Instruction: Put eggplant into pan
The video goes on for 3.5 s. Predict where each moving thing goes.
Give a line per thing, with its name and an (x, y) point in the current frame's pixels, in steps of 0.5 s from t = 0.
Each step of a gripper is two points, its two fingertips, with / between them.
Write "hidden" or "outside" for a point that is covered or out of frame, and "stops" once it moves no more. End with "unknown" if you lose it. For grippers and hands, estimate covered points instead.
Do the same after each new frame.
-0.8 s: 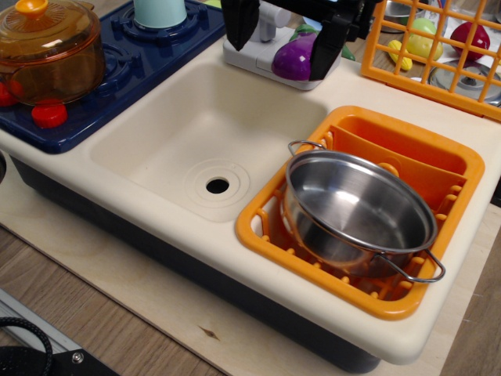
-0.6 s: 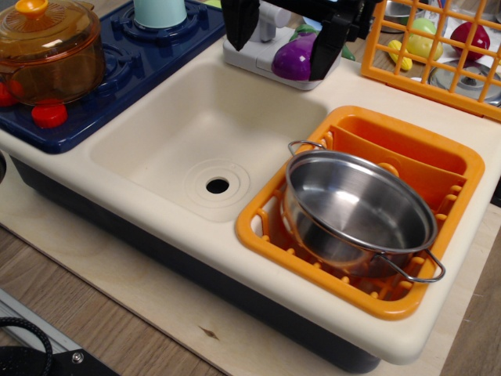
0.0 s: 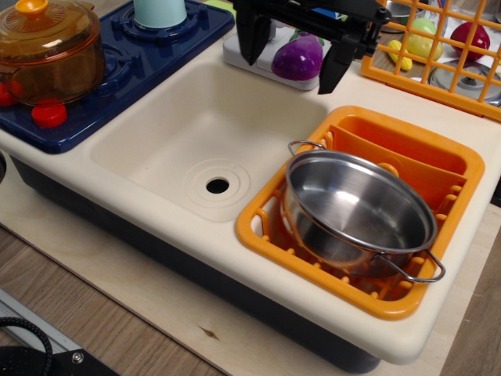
purple toy eggplant: (299, 56) (299, 56) (300, 56) (301, 57) (304, 59) (322, 72) (344, 125) (393, 209)
black robot gripper: (250, 63)/(324, 93) (264, 56)/(331, 83) (273, 55)/(334, 80) (273, 62)/(329, 83) (276, 67)/(331, 84) (289, 83)/(354, 97) (308, 140)/(381, 149) (314, 186)/(409, 193)

